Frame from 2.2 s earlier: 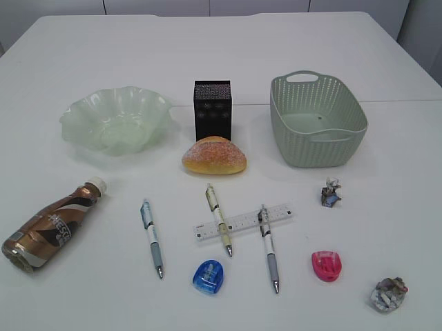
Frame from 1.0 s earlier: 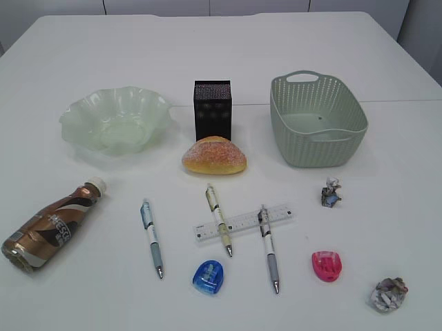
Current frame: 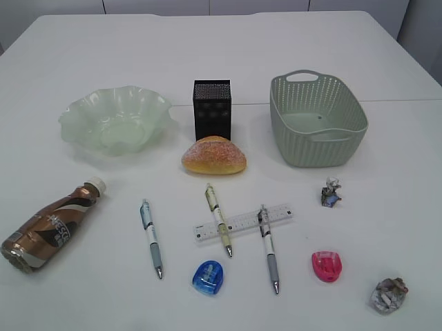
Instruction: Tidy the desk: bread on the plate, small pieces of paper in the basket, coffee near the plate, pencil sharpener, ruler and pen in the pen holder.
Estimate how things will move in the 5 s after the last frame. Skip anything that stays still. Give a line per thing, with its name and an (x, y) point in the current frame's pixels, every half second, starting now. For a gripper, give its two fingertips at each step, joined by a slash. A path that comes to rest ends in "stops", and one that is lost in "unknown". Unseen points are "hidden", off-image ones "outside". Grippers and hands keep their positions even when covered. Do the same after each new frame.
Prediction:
sugared bread roll: (214, 156) (214, 156) (214, 156) (214, 156) (214, 156) (214, 156) (217, 161) (221, 165) stops
robot's left gripper: outside (124, 97)/(151, 115) (176, 105)/(199, 123) (194, 121)/(217, 137) (199, 133)/(220, 150) (202, 143)/(223, 160) (209, 154)/(224, 165) (208, 167)/(222, 175) (209, 159)/(228, 171) (206, 156)/(225, 170) (209, 140)/(229, 156)

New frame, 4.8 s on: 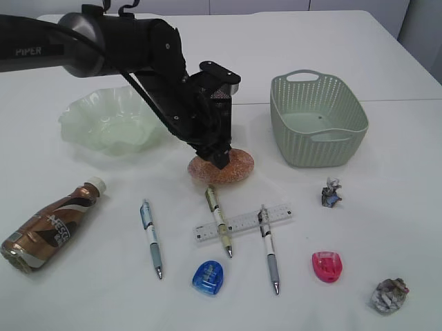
sugared bread roll: (221, 166) (221, 166) (221, 167) (222, 168) (222, 169) (214, 179) (211, 168) (172, 134) (127, 95) (111, 85) (110, 99)
robot's left gripper: (207, 148)/(227, 164) (210, 140)/(230, 155) (218, 141)/(239, 155) (222, 154)/(240, 165) (228, 163)/(232, 165) (221, 169)/(225, 171) (219, 160)/(223, 163) (192, 142)/(196, 144) (135, 87)/(140, 88) (110, 63)/(115, 63) (110, 88)/(122, 89)

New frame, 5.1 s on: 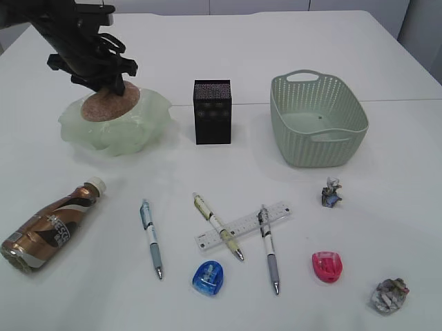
sugared bread roll: (110, 102) (135, 114) (129, 126) stops
robot's left gripper: (109, 87)/(123, 88) (106, 89)/(134, 91) (102, 91)/(130, 93) (69, 74)/(102, 76) (26, 15)/(63, 16) outside outside outside stops
robot's right gripper: outside outside outside outside outside outside outside outside (397, 250)/(435, 248) (382, 279)/(423, 274) (372, 289)/(411, 284)

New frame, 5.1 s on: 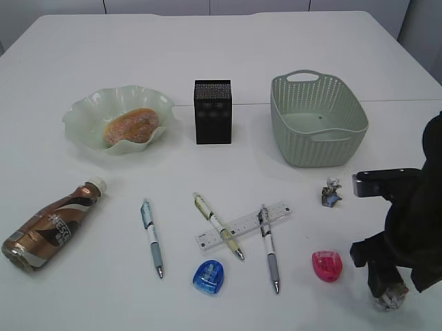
large crumpled paper ball: (389, 294) (389, 296) (388, 297) (389, 300) (399, 305) (394, 234) (368, 124) (336, 65) (316, 78) (320, 91) (317, 125)
robot's right gripper: (374, 291)/(412, 286) (372, 294)/(410, 288) (370, 301)/(407, 296) (375, 298)/(398, 294) (398, 308)/(399, 308) (397, 251)/(398, 251) (366, 84)/(367, 84) (331, 59)/(332, 59) (320, 66)/(321, 66) (317, 85)/(323, 85) (312, 79)/(335, 78)

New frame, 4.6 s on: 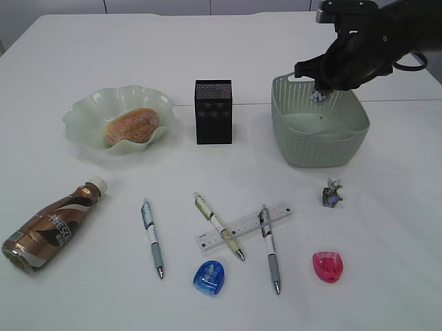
large crumpled paper ball: (320, 93) (316, 134) stops
robot's right gripper: (315, 84)/(325, 83) (316, 76)/(339, 75) (340, 78)/(367, 77) (342, 34)/(371, 34) outside (425, 14)/outside (385, 101)/(413, 97) (360, 148)/(392, 150) (338, 182)/(367, 183) (332, 168)/(361, 168) (330, 157)/(358, 160)

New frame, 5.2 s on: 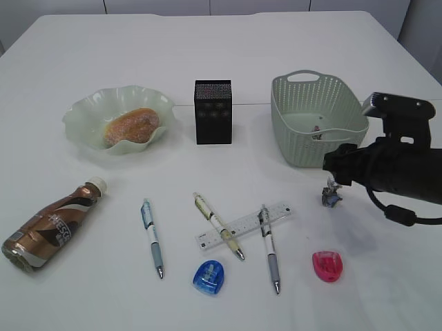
small crumpled bluish paper: (331, 193) hidden hidden hidden hidden hidden hidden (340, 183) (359, 150) (372, 71) (354, 19)
robot's right gripper: (326, 162)/(354, 165) (306, 191)/(333, 189) (315, 186)/(342, 183) (313, 191)/(340, 187) (311, 194)/(337, 191) (322, 193)/(331, 192) (329, 192)/(330, 192) (335, 181)/(336, 181) (353, 148)/(354, 148) (363, 77)/(364, 77) (345, 21)/(346, 21)

